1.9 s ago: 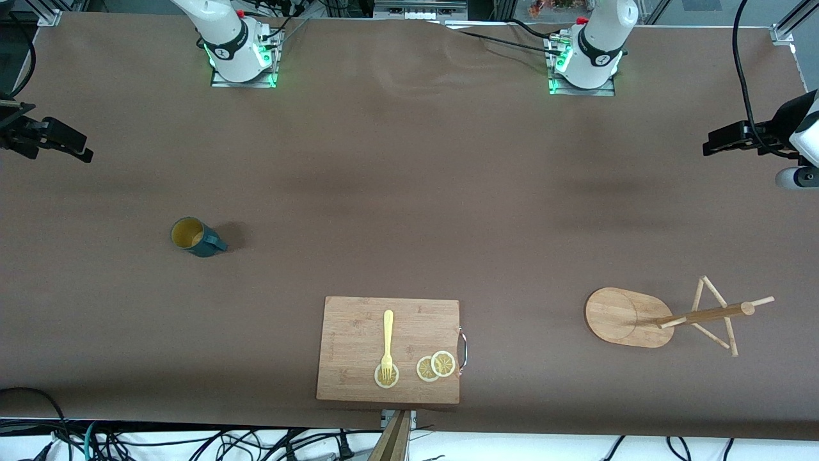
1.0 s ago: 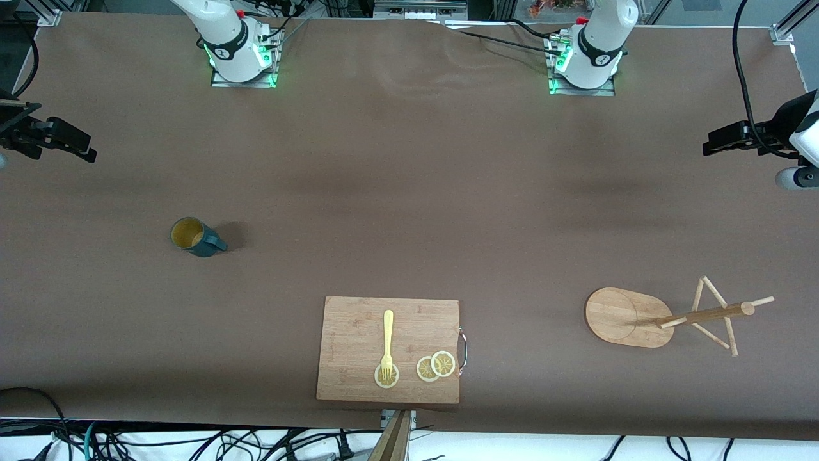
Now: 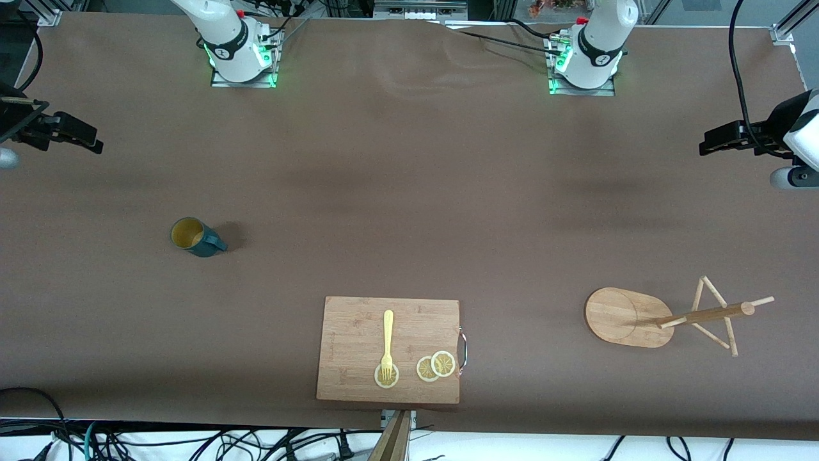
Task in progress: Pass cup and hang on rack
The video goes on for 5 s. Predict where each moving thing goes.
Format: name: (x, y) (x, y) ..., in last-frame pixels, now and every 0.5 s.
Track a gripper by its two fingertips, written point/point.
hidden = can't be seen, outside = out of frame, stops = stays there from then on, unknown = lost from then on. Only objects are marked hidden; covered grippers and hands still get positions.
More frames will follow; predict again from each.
teal mug with yellow interior: (197, 237) (197, 237) (197, 237) (197, 237) (198, 236) (211, 233) (269, 224) (327, 215) (398, 214) (442, 212) (442, 212)
robot's right gripper: (50, 145)/(99, 148) (90, 187)/(133, 189) (133, 227)/(171, 229) (159, 233)/(192, 234) (177, 236)/(183, 236) (176, 234)/(178, 234) (214, 232)/(216, 231) (307, 220)/(308, 220) (388, 220)/(389, 220) (423, 219)/(427, 217) (397, 214)/(428, 207)

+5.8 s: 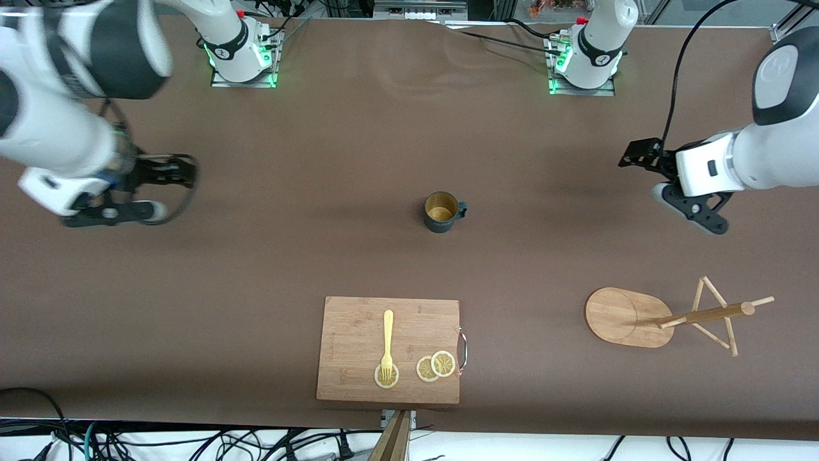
teal mug with yellow interior: (442, 211) (442, 211) (442, 211) (442, 211) (442, 211) (442, 211) (442, 211) (442, 211) (441, 211) (443, 216) (458, 221)
robot's left gripper: (623, 162)/(659, 185) (567, 175)/(587, 208) (521, 191)/(530, 227) (497, 196)/(500, 231) (484, 201)/(486, 234) (472, 201)/(475, 233) (462, 198)/(465, 229) (455, 193)/(459, 224) (452, 198)/(455, 220) (453, 208)/(454, 214) (461, 208)/(462, 216)
robot's right gripper: (136, 187)/(186, 182) (64, 169)/(112, 162) (65, 162)/(114, 159) (50, 152)/(101, 150) (52, 154)/(102, 152) stops

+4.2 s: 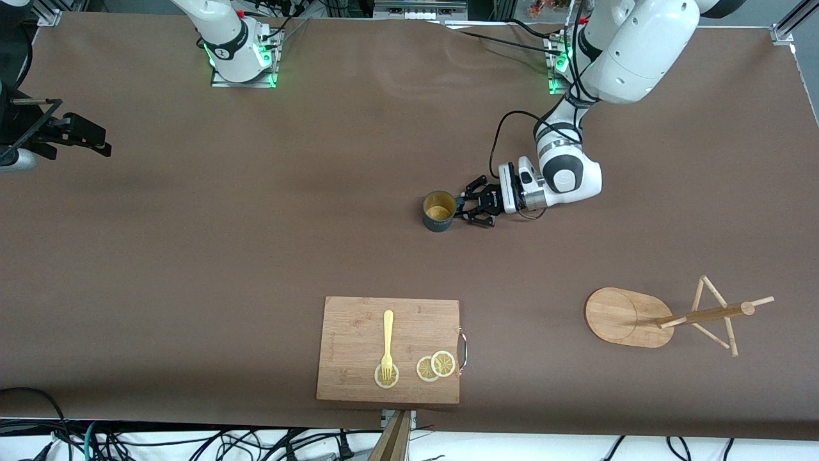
teal mug with yellow interior: (440, 211) (444, 219) (465, 223) (544, 208) (623, 211) (666, 236) (686, 256) (694, 270) (701, 281) stops
robot's left gripper: (451, 202)/(453, 216) (454, 210)/(455, 217) (475, 205)/(477, 212) (556, 179)/(557, 187) (636, 178)/(634, 183) (682, 206)/(676, 207) (703, 230)/(695, 231) (707, 245)/(698, 245) (718, 255)/(709, 255) (718, 262)/(708, 261) (718, 263)/(705, 263)

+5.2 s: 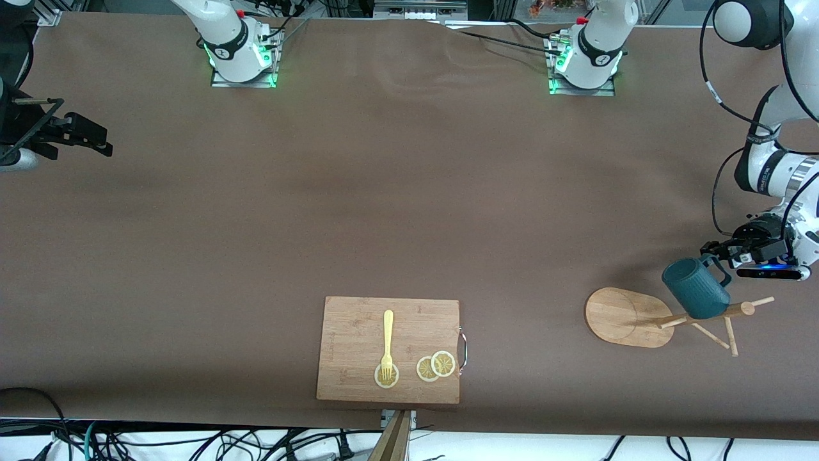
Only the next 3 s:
robot's left gripper: (729, 263)/(703, 263) (727, 237)/(689, 240) (706, 189)/(687, 196) (684, 179)/(700, 187) (692, 189)/(734, 199) (723, 171)/(776, 179) (717, 152)/(770, 152)

